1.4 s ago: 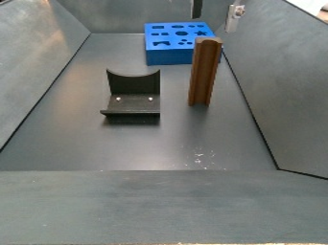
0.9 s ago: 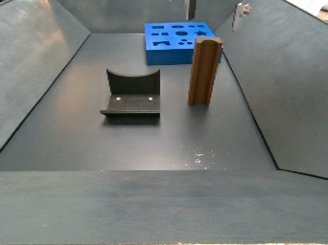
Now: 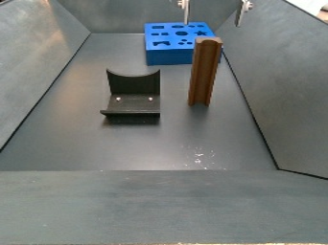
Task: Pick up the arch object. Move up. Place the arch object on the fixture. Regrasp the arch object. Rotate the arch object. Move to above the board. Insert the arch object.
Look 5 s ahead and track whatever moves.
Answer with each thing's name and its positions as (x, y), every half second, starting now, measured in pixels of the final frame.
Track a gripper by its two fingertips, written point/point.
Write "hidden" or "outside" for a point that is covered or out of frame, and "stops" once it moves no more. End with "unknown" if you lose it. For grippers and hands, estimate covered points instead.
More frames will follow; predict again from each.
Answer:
brown arch object: (204, 71) (204, 71) (204, 71) (209, 57) (213, 42) (219, 22) (223, 9) (226, 4) (230, 0) hidden hidden
gripper: (189, 23)/(233, 25) (188, 37)/(231, 37) (187, 57)/(226, 57) (198, 53)/(216, 53) (204, 27)/(223, 29) (210, 3)/(231, 4) outside outside outside outside outside

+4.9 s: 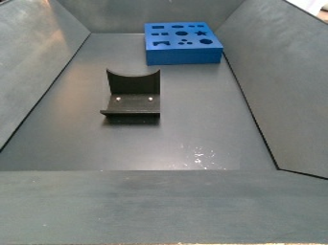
brown arch object: hidden hidden hidden (168, 0) (162, 0) (164, 8) (165, 15) (164, 19) (163, 20) (166, 23) (168, 27)
gripper: outside outside outside outside outside outside (156, 0)/(169, 0) (157, 2)/(170, 3) (155, 5)/(168, 5) (159, 11)/(171, 11) (161, 16)/(173, 15)

